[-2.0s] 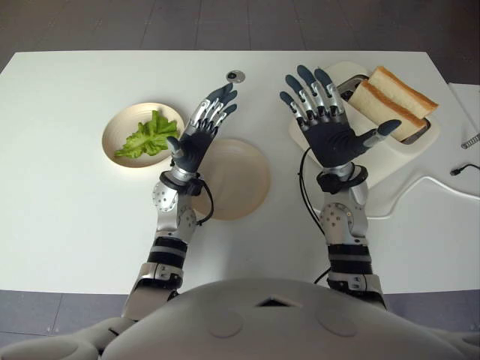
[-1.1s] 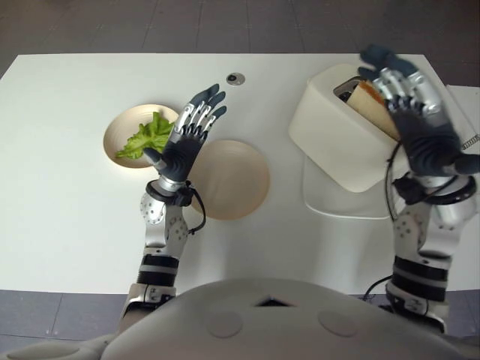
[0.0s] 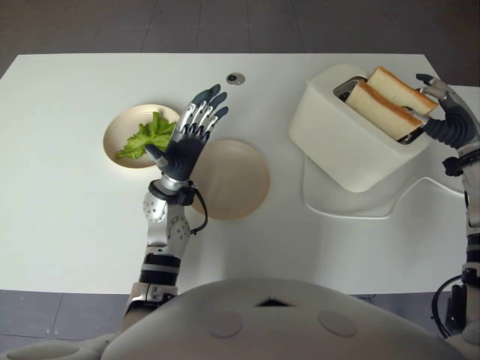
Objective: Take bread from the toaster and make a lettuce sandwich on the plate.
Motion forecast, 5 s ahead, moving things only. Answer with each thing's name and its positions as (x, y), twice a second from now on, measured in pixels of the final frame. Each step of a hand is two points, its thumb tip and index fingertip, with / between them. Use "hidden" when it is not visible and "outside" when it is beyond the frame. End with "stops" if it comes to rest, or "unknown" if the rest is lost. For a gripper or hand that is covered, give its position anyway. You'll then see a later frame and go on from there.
slice of bread: (397, 101) (421, 38) (293, 109) (271, 133) (248, 158) (226, 182) (228, 184) stops
green lettuce leaf: (150, 137) (150, 137) (150, 137) (154, 139) (159, 141) (163, 142) (169, 150) (175, 157) (176, 155) (174, 157) (189, 156)
cream round plate: (143, 135) (143, 135) (143, 135) (147, 132) (151, 129) (155, 126) (161, 132) (167, 138) stops
left robot hand: (148, 146)/(218, 85) (143, 106)/(126, 64) (148, 151)/(130, 119) (153, 153)/(139, 126) (159, 155)/(148, 133) (164, 157)/(157, 139) (167, 167)/(163, 141) (169, 176)/(168, 142) (175, 159)/(177, 146) (173, 156)/(175, 146) (180, 150)/(184, 141)
right robot hand: (405, 110)/(420, 89) (449, 40)/(467, 36) (321, 109)/(332, 79) (302, 131)/(297, 101) (282, 153)/(262, 123) (263, 175)/(227, 145) (267, 174)/(228, 141) (271, 173)/(229, 138) (266, 178)/(227, 143) (266, 178)/(227, 143) (271, 174)/(230, 138)

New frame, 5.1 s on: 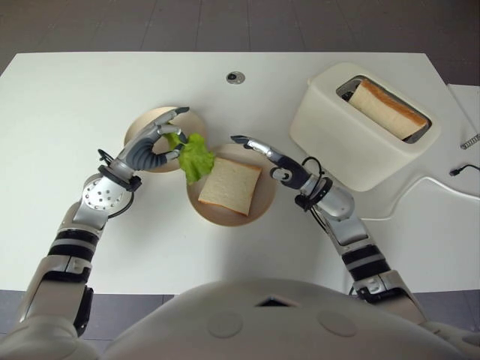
slice of bread: (385, 117) (385, 117) (385, 117) (385, 117) (385, 117) (385, 117) (385, 117) (385, 117) (384, 115) (408, 67) (358, 85)
green lettuce leaf: (192, 155) (215, 182) (232, 184) stops
left robot hand: (181, 148)/(185, 140) (211, 173)/(217, 165) (227, 175)/(233, 166) (230, 185)/(247, 145) (227, 170)/(246, 124) (226, 180)/(248, 133) (224, 181)/(247, 136) (221, 177)/(242, 133) (223, 181)/(244, 139) (223, 178)/(242, 136) (179, 170)/(223, 114)
right robot hand: (272, 173)/(231, 137) (277, 169)/(234, 131) (275, 171)/(232, 133) (286, 165)/(239, 121) (393, 126)/(368, 24) (396, 142)/(390, 94) (441, 74)/(441, 58) (411, 91)/(405, 75) (384, 131)/(381, 87) (413, 82)/(428, 64) (372, 91)/(384, 82)

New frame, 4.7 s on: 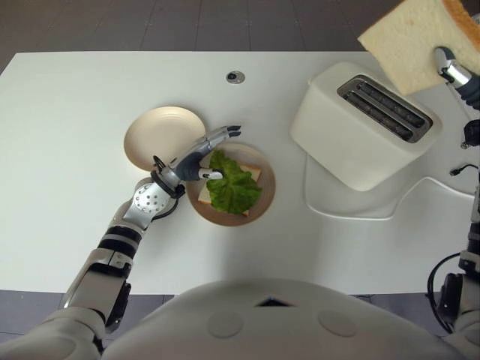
slice of bread: (230, 186) hidden hidden (233, 177) (242, 165) (248, 158) (250, 158) (250, 158) (253, 150) (248, 119) (248, 119)
slice of bread: (424, 36) (315, 117) (228, 181) (229, 176) (234, 167) (238, 159) (244, 159) (245, 160) (249, 151) (245, 117) (245, 117)
green lettuce leaf: (233, 185) (232, 186) (232, 184) (235, 175) (245, 161) (252, 153) (254, 153) (254, 153) (258, 145) (252, 115) (252, 115)
cream round plate: (165, 139) (165, 139) (165, 139) (165, 139) (165, 139) (165, 139) (165, 139) (165, 139) (165, 139) (155, 124) (150, 122)
beige round plate: (231, 184) (231, 184) (232, 183) (235, 177) (244, 166) (249, 159) (250, 159) (250, 159) (254, 149) (249, 117) (249, 117)
left robot hand: (222, 175)/(240, 133) (150, 167)/(212, 102) (111, 174)/(201, 99) (197, 227)/(251, 187) (204, 226)/(253, 183) (208, 224)/(255, 181) (209, 196)/(249, 151) (204, 203)/(217, 193) (226, 196)/(233, 192) (222, 139)/(218, 146) (107, 151)/(173, 102)
right robot hand: (439, 49)/(456, 45) (327, 118)/(337, 107) (237, 173)/(241, 156) (235, 172)/(240, 155) (241, 179)/(255, 159) (257, 170)/(268, 154) (314, 134)/(292, 130) (296, 188)/(279, 183) (281, 199)/(271, 192) (263, 147)/(260, 139) (388, 126)/(323, 92)

